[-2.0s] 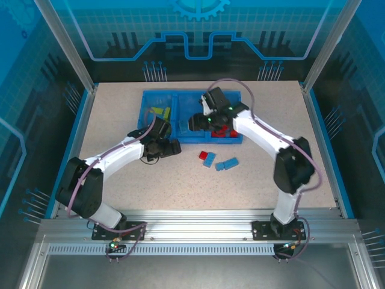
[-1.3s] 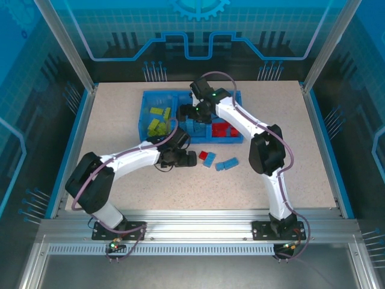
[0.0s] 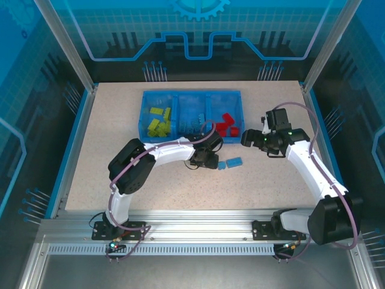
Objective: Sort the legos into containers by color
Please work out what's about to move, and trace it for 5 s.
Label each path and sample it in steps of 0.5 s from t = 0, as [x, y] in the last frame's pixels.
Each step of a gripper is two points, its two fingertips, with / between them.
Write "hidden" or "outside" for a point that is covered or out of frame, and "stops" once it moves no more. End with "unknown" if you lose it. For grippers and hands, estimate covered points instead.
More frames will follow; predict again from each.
robot's left gripper: [200, 163]/[212, 165] [202, 163]/[210, 164] [202, 167]/[209, 168] [184, 128]/[191, 128] [180, 126]/[198, 123] [168, 118]/[187, 110] [151, 133]/[169, 123] [148, 144]/[167, 134] [149, 150]/[167, 140] [170, 166]/[191, 162] [196, 164]/[217, 161]
robot's right gripper: [245, 140]/[263, 145] [246, 144]/[264, 149] [245, 148]/[263, 153] [227, 154]/[245, 157] [201, 153]/[217, 156] [193, 154]/[208, 155] [194, 156]/[207, 157] [201, 157]/[207, 157] [203, 146]/[209, 145] [213, 122]/[221, 123] [215, 126]/[232, 127]

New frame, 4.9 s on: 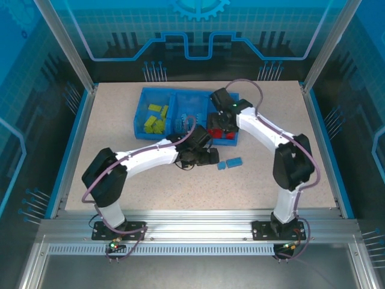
small blue lego brick: [221, 166] [221, 166] hidden hidden hidden hidden hidden hidden [189, 124] [188, 123] hidden
robot's left gripper: [193, 163]/[214, 160] [210, 165]/[228, 163] [212, 168]/[226, 167] [215, 167]/[223, 166] [213, 166]/[219, 165] [187, 127]/[193, 125] [178, 122]/[184, 120] [174, 122]/[193, 117] [173, 120]/[192, 113] [167, 125]/[186, 116] [148, 141]/[167, 131]
robot's right gripper: [212, 125]/[229, 127] [244, 131]/[261, 136] [258, 138]/[275, 144] [258, 139]/[276, 146] [255, 144]/[272, 150] [228, 162]/[247, 161] [220, 167]/[240, 164] [222, 164]/[241, 159] [225, 162]/[244, 157] [225, 165]/[237, 161] [203, 149]/[214, 145]

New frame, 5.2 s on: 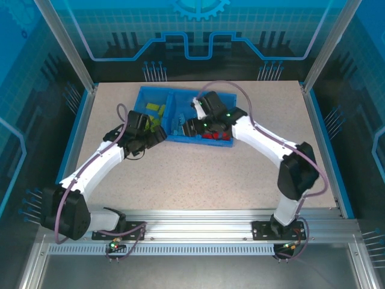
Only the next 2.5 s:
robot's left gripper: [143, 146]/[161, 136] [135, 157]/[154, 146] [122, 152]/[143, 145] [120, 144]/[141, 142] [125, 137]/[145, 136] [121, 141]/[143, 140]
robot's right gripper: [187, 130]/[198, 127] [177, 117]/[194, 116] [202, 123]/[223, 116] [254, 141]/[275, 140] [251, 136]/[271, 134] [250, 135]/[271, 133]

